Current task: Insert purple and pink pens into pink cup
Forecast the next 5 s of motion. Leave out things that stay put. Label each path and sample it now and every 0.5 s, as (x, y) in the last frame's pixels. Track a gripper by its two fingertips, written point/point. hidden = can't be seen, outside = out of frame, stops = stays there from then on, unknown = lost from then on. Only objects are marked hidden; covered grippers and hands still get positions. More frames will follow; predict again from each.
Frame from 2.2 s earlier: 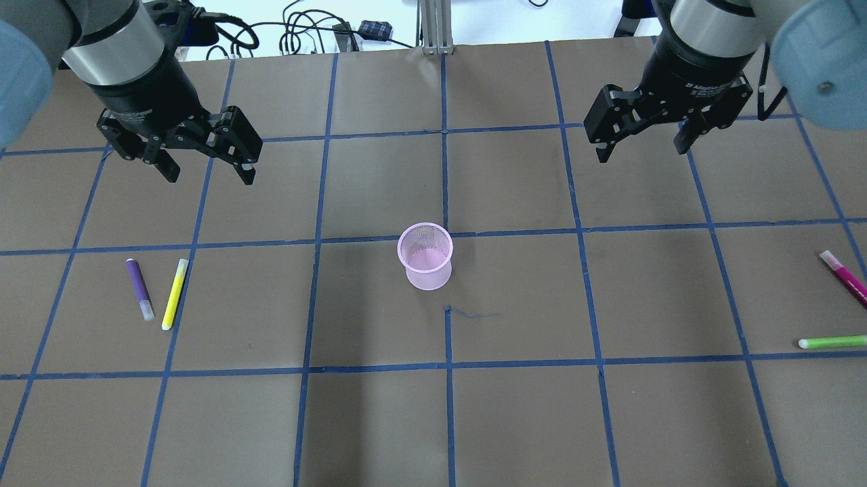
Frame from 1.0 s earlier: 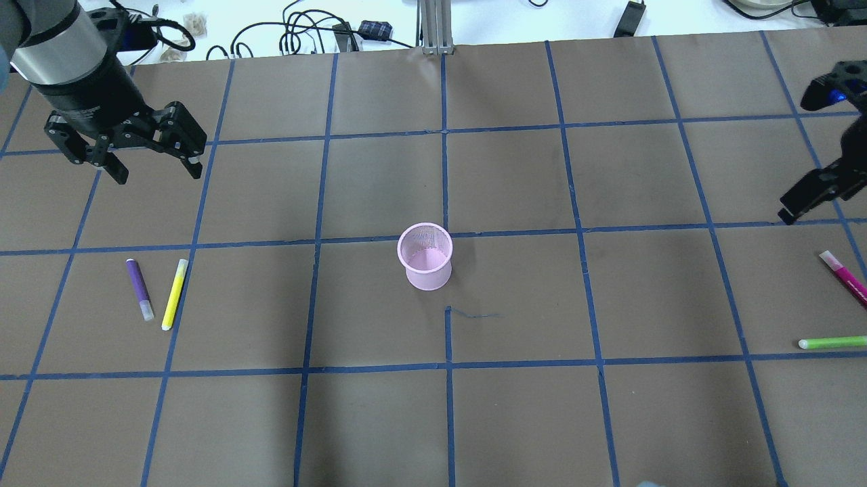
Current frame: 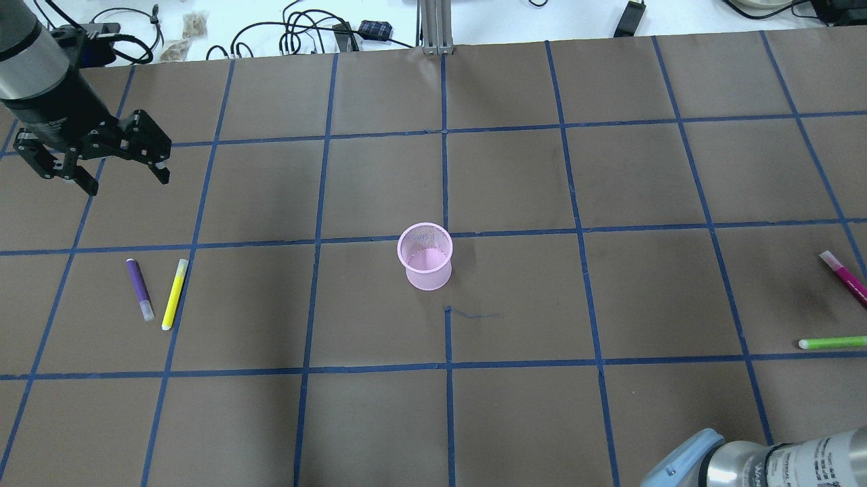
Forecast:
pink pen: (848, 281) (848, 281) (848, 281) (847, 281) (847, 276) (821, 238) (728, 199) (609, 182) (500, 218) (424, 246) (415, 254)
purple pen: (140, 289) (140, 289) (140, 289) (140, 289) (140, 289) (140, 289) (141, 289) (142, 284) (114, 268) (79, 252) (75, 245)
robot's left gripper: (99, 192)/(164, 180) (55, 205)/(113, 185) (57, 241)/(107, 218) (82, 267)/(126, 241) (106, 265)/(147, 240) (114, 268)/(149, 248) (122, 269)/(150, 253) (134, 266)/(142, 261) (98, 242)/(107, 238) (70, 227)/(80, 223) (66, 220)/(76, 216)
robot's right gripper: outside outside outside outside outside (860, 258)/(866, 252) (750, 220)/(759, 215) (613, 201)/(624, 198) (481, 238)/(493, 239) (413, 260)/(424, 265) (402, 269)/(412, 275)

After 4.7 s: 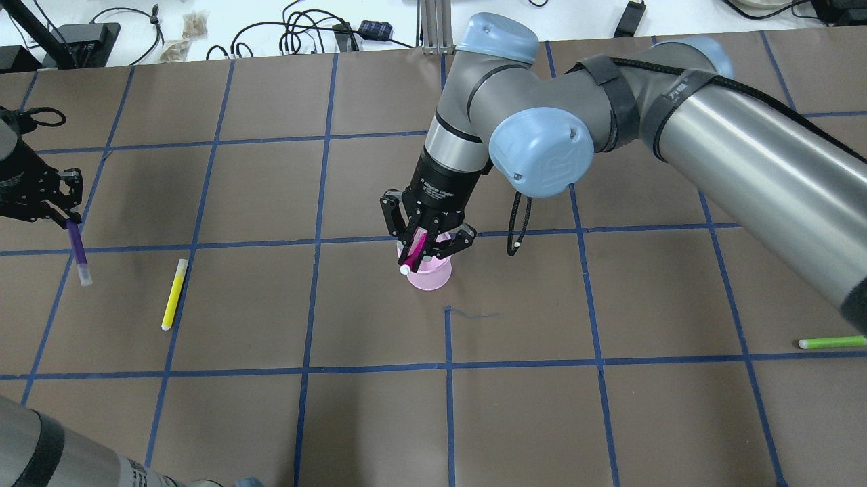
purple pen: (77, 250) (77, 236) (91, 197) (115, 168) (207, 152) (301, 164) (364, 184) (399, 203) hidden hidden hidden
robot's left gripper: (69, 225)/(79, 222) (66, 212)/(76, 208) (80, 165)/(91, 162) (107, 132)/(118, 130) (189, 112)/(200, 109) (292, 118)/(302, 115) (344, 144)/(354, 139) (378, 161)/(387, 156) (391, 173)/(400, 168) (398, 191)/(407, 186) (397, 201)/(417, 191)
robot's right gripper: (406, 264)/(416, 269) (404, 269)/(413, 275) (403, 262)/(421, 272) (416, 213)/(466, 239) (549, 174)/(611, 178) (603, 161)/(667, 156) (601, 149)/(665, 141) (600, 151)/(664, 143) stops

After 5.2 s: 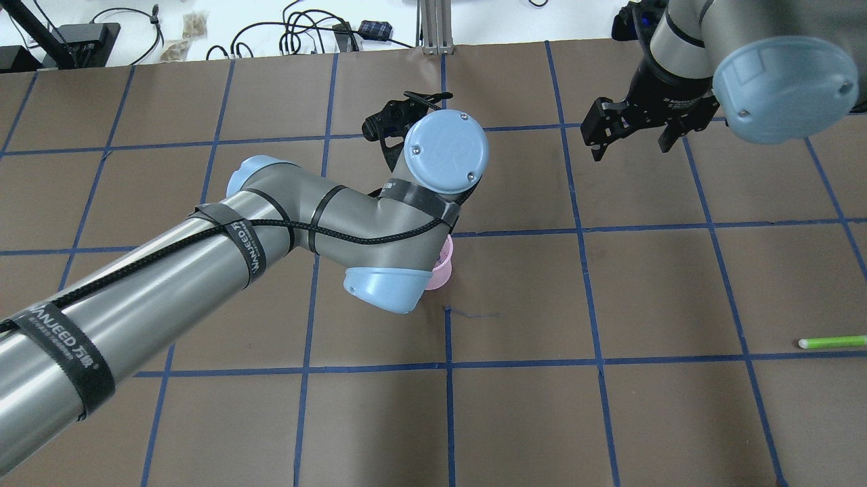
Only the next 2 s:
robot's left gripper: (391, 198)/(428, 180) (363, 171)/(418, 156) (280, 161)/(337, 151) (214, 177)/(277, 172) (181, 188)/(247, 185)
robot's right gripper: (598, 155)/(661, 147) (599, 152)/(662, 144) (601, 143)/(666, 136) (601, 129)/(672, 123) (602, 126)/(675, 121)

